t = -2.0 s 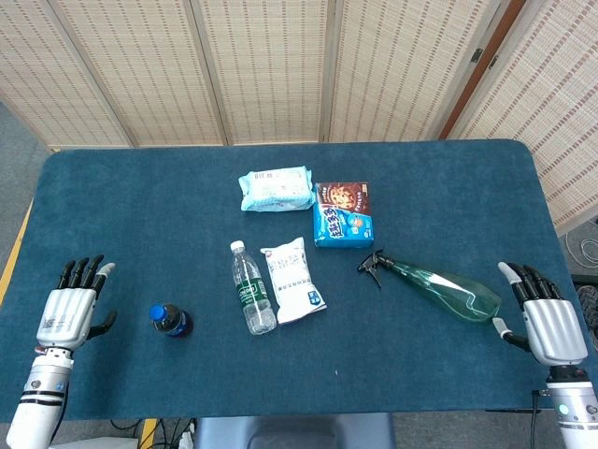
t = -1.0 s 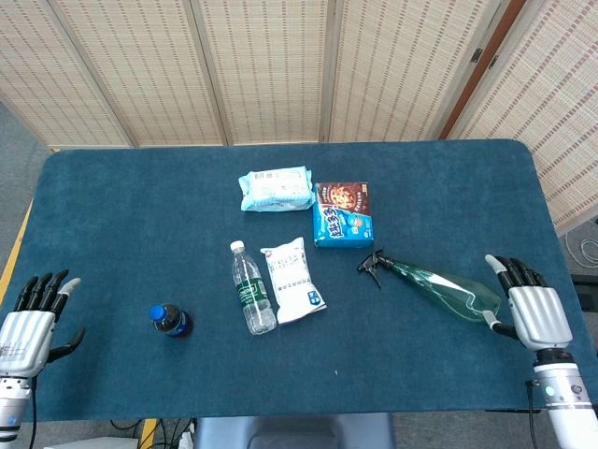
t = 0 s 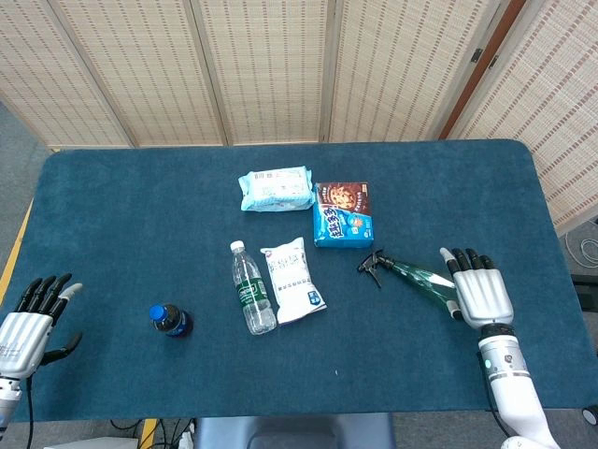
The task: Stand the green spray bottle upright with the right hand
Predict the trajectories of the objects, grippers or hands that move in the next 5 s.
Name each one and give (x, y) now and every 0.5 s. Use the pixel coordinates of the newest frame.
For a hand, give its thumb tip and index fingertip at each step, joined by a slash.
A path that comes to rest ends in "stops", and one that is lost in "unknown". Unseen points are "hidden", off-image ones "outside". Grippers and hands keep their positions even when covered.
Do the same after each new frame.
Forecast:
left hand: (80, 333)/(80, 285) (87, 343)/(89, 295) (90, 351)/(95, 304) (90, 356)/(98, 310) (83, 363)/(92, 317) (79, 363)/(87, 317) (72, 356)/(80, 310) (69, 354)/(78, 308) (67, 356)/(76, 309) stops
right hand: (449, 303)/(442, 250) (448, 320)/(443, 267) (441, 316)/(437, 266) (426, 304)/(423, 255) (414, 299)/(411, 251) (404, 294)/(402, 248) (400, 294)/(397, 248) (399, 294)/(396, 251) (397, 291)/(393, 255) stops

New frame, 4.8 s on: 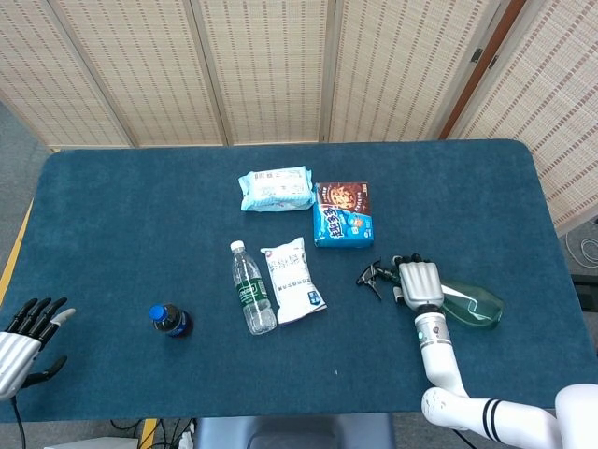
green spray bottle: (440, 295) (440, 295) (440, 295) (440, 293) (439, 292) (435, 288) (428, 285) (422, 271) (414, 265) (407, 276) (406, 288)
left hand: (65, 356)/(74, 311) (64, 356)/(73, 311) (63, 356)/(72, 311) (63, 356)/(71, 310) (64, 355)/(71, 309) (73, 355)/(82, 309) (79, 354)/(90, 308) stops
right hand: (396, 288)/(393, 259) (396, 288)/(393, 261) (395, 288)/(393, 262) (394, 286)/(392, 260) (393, 283)/(392, 257) (392, 280)/(391, 255) (389, 277)/(388, 253) (386, 264)/(385, 239) (388, 261)/(389, 233) (388, 278)/(389, 249) (393, 290)/(396, 260)

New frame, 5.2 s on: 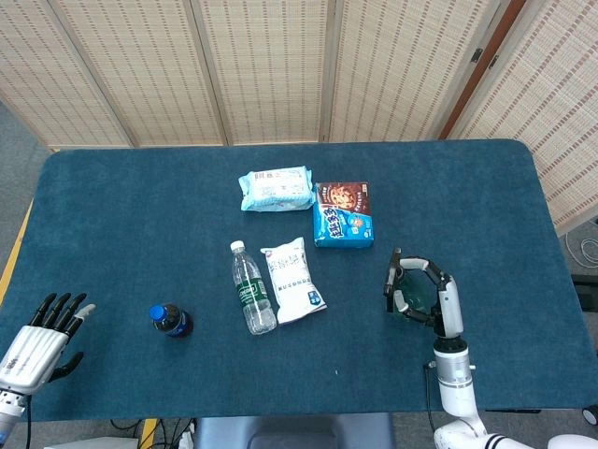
green spray bottle: (407, 291) (401, 298) (406, 302) (411, 303) (413, 305) (416, 306) (419, 307) stops
left hand: (82, 353)/(94, 306) (82, 355)/(94, 309) (88, 354)/(101, 307) (93, 355)/(107, 308) (95, 355)/(110, 309) stops
right hand: (397, 292)/(401, 263) (407, 303)/(409, 269) (414, 306)/(418, 276) (422, 310)/(424, 280) (424, 313)/(426, 283) (425, 316)/(428, 286) (428, 317)/(432, 287) stops

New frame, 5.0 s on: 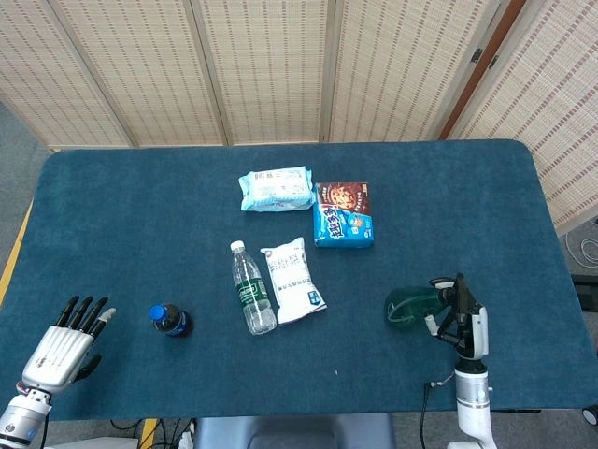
left hand: (99, 355)/(114, 310) (99, 355)/(114, 310) (101, 355)/(116, 310) (100, 355)/(115, 310) (100, 355)/(115, 310) (102, 355)/(117, 309) (105, 350)/(120, 303) (103, 339)/(115, 292) (98, 332)/(104, 283) (93, 330)/(96, 282) (99, 330)/(100, 282)
right hand: (429, 317)/(434, 283) (430, 318)/(435, 283) (431, 318)/(438, 282) (429, 317)/(439, 280) (430, 318)/(442, 280) (435, 322)/(449, 281) (451, 318)/(468, 277) (481, 321)/(500, 279) (493, 319)/(508, 275) (492, 326)/(499, 283) (503, 333)/(506, 291)

